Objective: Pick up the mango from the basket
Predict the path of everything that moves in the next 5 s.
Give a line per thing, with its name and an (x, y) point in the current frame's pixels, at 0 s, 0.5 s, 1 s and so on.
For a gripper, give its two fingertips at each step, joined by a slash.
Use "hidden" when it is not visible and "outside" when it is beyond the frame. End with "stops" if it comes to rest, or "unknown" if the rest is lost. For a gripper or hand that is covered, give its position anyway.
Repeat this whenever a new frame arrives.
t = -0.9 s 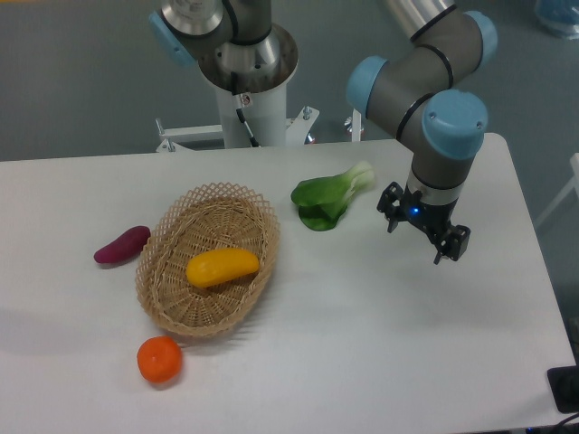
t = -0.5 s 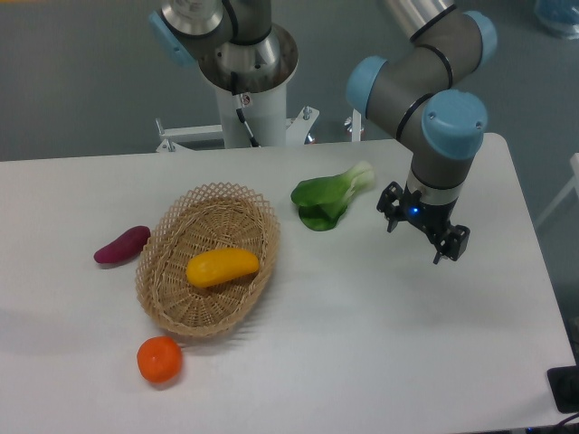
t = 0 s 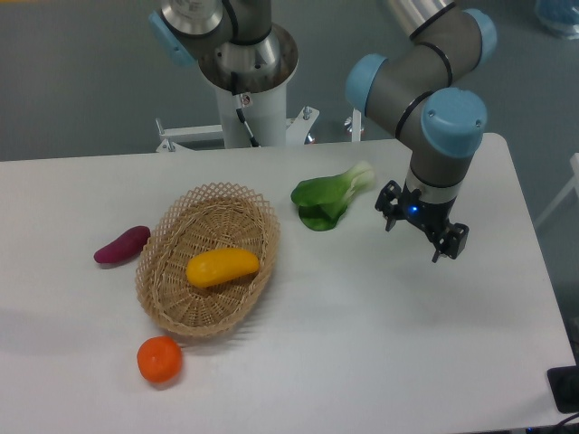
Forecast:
yellow mango: (222, 267) (222, 267) (222, 267) (222, 267) (222, 267) (222, 267) (223, 268) (223, 268) (237, 263) (285, 273) (350, 271)
gripper: (436, 257)/(393, 229) (388, 267)/(345, 239) (334, 283)/(292, 254) (269, 282)/(234, 248) (237, 281)/(203, 248) (228, 288)/(195, 256) (228, 288)/(195, 257) (219, 284)/(199, 265) (231, 277)/(213, 261) (281, 290)/(259, 276) (351, 287)/(327, 273)

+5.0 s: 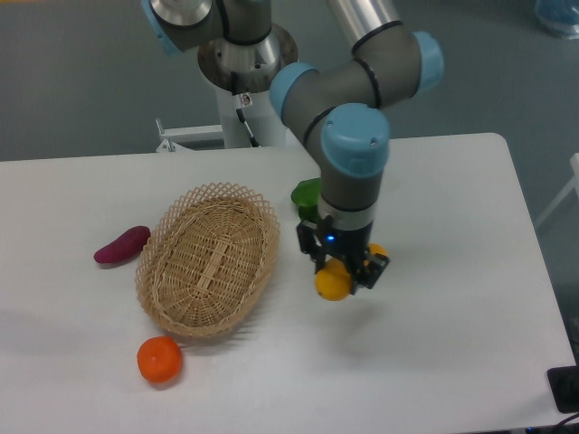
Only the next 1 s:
yellow mango: (350, 271) (399, 268) (421, 263)
gripper: (351, 287)/(327, 273) (400, 285)/(373, 271) (427, 281)/(400, 267)

